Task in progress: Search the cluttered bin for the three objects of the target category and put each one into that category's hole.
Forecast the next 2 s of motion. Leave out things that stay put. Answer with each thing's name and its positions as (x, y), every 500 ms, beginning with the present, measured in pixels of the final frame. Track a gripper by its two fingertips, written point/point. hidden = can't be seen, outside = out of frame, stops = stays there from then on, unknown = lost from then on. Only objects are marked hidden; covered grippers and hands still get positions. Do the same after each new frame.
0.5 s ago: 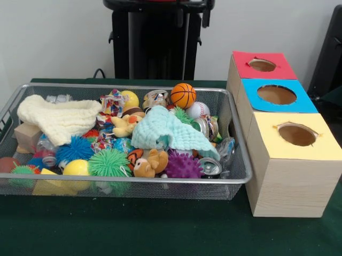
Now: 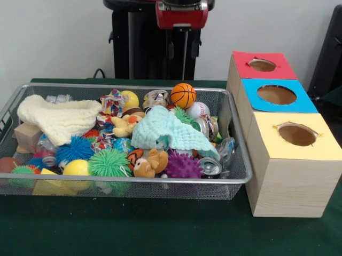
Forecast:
gripper: (189, 55)/(171, 56) (199, 77)/(182, 79) (217, 96)/(200, 99) (228, 112)/(211, 115) (217, 124)/(199, 126)

